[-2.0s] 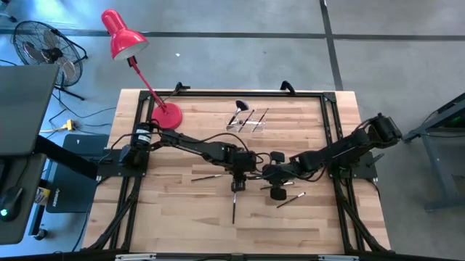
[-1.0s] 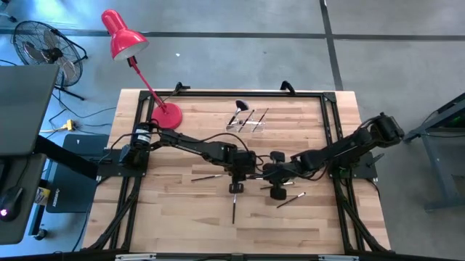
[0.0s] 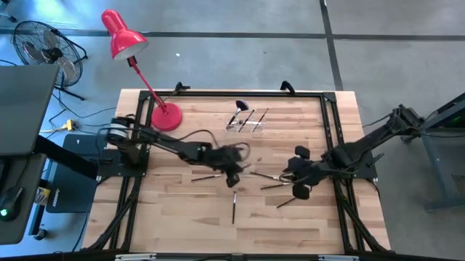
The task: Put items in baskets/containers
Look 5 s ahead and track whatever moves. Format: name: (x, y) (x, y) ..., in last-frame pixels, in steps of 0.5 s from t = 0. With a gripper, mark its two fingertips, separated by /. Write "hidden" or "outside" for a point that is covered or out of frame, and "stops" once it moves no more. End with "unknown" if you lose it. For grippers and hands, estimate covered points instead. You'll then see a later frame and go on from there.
slim black makeup brush: (242, 170) (235, 133) (244, 107) (254, 103) (252, 109) (251, 116) (250, 122) (250, 124) (249, 124) (249, 125) hidden
robot's left gripper: (243, 170)/(243, 171) (229, 134)/(229, 134) (248, 107)/(248, 107) (256, 110)/(256, 110) (254, 110)/(254, 110) (255, 116)/(255, 117) (255, 116)/(255, 118) (258, 112)/(258, 114) (256, 110)/(256, 112) (245, 143)/(245, 145) (215, 165)/(216, 166)
robot's right gripper: (283, 177)/(283, 173) (284, 166)/(285, 163) (276, 158)/(277, 158) (275, 156)/(275, 156) (275, 156)/(275, 155) (275, 154)/(275, 154) (275, 154)/(275, 154) (275, 155)/(275, 154) (274, 161)/(275, 160) (274, 167)/(274, 167) (270, 164)/(270, 164)

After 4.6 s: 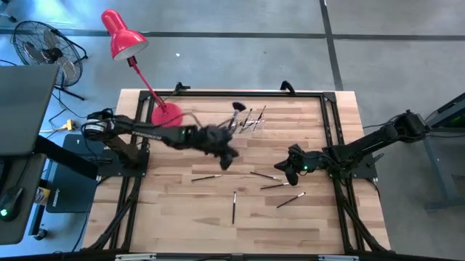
black eyeshadow brush: hidden hidden hidden (234, 105) (235, 104) (236, 105) (231, 117) (228, 124) stops
robot's left gripper: (239, 152)/(240, 154) (212, 165)/(213, 166) (203, 162)/(204, 164) (199, 158)/(199, 159) (199, 157)/(199, 158) (199, 157)/(199, 158) (199, 157)/(199, 158) (199, 156)/(199, 157) (200, 149)/(201, 150) (210, 142)/(210, 144) (218, 156)/(219, 159)
robot's right gripper: (274, 167)/(274, 167) (263, 160)/(263, 160) (241, 133)/(241, 133) (238, 117)/(238, 117) (237, 120)/(237, 120) (245, 117)/(245, 117) (232, 115)/(232, 115) (240, 113)/(240, 113) (260, 131)/(260, 131) (278, 151)/(278, 151) (285, 162)/(285, 162)

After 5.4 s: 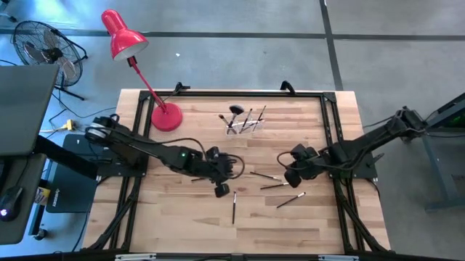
black and silver makeup brush: (265, 176) (265, 176) (265, 176) (265, 176) (265, 176) (265, 176) (265, 175) (261, 174) (258, 173) stops
black and silver makeup brush: (278, 186) (278, 186) (278, 186) (278, 186) (277, 183) (276, 181) (276, 180) hidden hidden hidden (283, 175)
black and silver makeup brush: (291, 200) (291, 200) (291, 200) (291, 199) hidden hidden hidden (278, 185) stops
robot's left gripper: (233, 171)/(233, 174) (220, 165)/(221, 168) (206, 168)/(206, 171) (202, 174)/(201, 177) (203, 173)/(202, 176) (207, 170)/(206, 173) (206, 170)/(205, 173) (205, 171)/(204, 173) (206, 167)/(205, 169) (209, 163)/(209, 166) (212, 155)/(213, 158)
robot's right gripper: (286, 168)/(286, 168) (289, 185)/(289, 185) (298, 200)/(298, 200) (305, 196)/(305, 196) (299, 182)/(299, 182) (302, 177)/(302, 177) (300, 175)/(300, 175) (291, 163)/(291, 163) (270, 164)/(270, 164) (271, 161)/(271, 161) (270, 170)/(272, 167)

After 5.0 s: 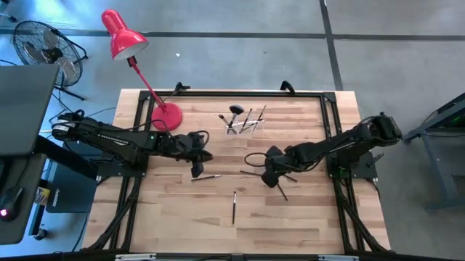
robot's right gripper: (270, 170)/(272, 167) (271, 175)/(273, 173) (271, 175)/(273, 173) (273, 179)/(275, 177) (274, 178)/(274, 177) (274, 175)/(274, 175) (273, 175)/(273, 175) (272, 174)/(272, 174) (270, 176)/(273, 173) (270, 180)/(272, 178) (269, 179)/(269, 179)

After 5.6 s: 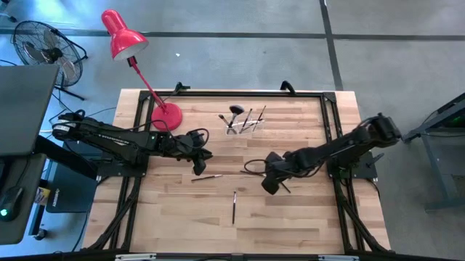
black and silver makeup brush: (256, 174) (256, 174) (256, 174) (250, 179) (244, 186) (243, 190) stops
black and silver makeup brush: (278, 181) (278, 180) (279, 178) (268, 177) (256, 175) (256, 177) (256, 179) (256, 179) (255, 178) stops
robot's left gripper: (212, 154)/(213, 156) (212, 154)/(213, 156) (212, 154)/(213, 156) (212, 154)/(213, 156) (219, 163)/(220, 165) (232, 171)/(232, 174) (240, 164)/(239, 172) (243, 166)/(241, 174) (241, 170)/(240, 174) (240, 171)/(240, 171) (236, 167)/(236, 167)
robot's right gripper: (269, 176)/(270, 174) (274, 178)/(278, 174) (275, 176)/(277, 175) (262, 177)/(262, 177) (255, 171)/(255, 171) (254, 175)/(254, 175) (253, 177)/(253, 177) (252, 177)/(252, 177) (251, 175)/(251, 175) (251, 176)/(251, 176) (251, 170)/(252, 168)

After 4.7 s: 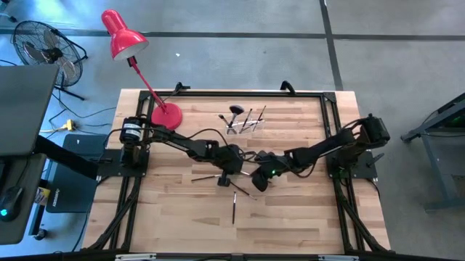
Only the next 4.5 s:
robot's right gripper: (251, 176)/(251, 175) (250, 169)/(252, 166) (253, 173)/(255, 165) (249, 174)/(250, 167) (251, 170)/(252, 164) (254, 176)/(255, 166) (250, 175)/(250, 166) (252, 172)/(252, 165) (251, 171)/(251, 169) (251, 170)/(251, 170)

